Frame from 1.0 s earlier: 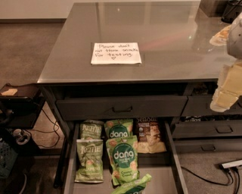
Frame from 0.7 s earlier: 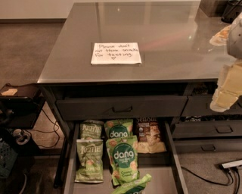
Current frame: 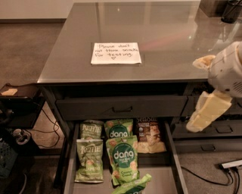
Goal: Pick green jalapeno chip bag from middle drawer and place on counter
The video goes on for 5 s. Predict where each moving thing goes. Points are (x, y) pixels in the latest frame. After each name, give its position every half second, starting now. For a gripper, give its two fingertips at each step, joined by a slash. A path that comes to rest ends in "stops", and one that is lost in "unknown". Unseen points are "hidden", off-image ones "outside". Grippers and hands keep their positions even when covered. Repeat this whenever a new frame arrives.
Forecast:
robot gripper: (191, 130)/(194, 64) (160, 145)/(166, 84) (134, 158)/(140, 102) (133, 161)/(138, 107) (131, 169)/(132, 119) (118, 176)/(119, 127) (110, 176)/(110, 129) (104, 175)/(105, 130) (99, 175)/(102, 132) (93, 173)/(100, 133) (90, 171)/(96, 133)

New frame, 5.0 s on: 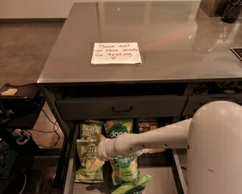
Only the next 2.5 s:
green jalapeno chip bag: (90, 161) (90, 161) (89, 162) (89, 163) (88, 167) (88, 161)
robot gripper: (90, 171)/(96, 133) (91, 170)/(97, 134) (91, 166)/(95, 138) (88, 162)/(91, 145) (83, 158)/(84, 153) (84, 155)/(84, 151)

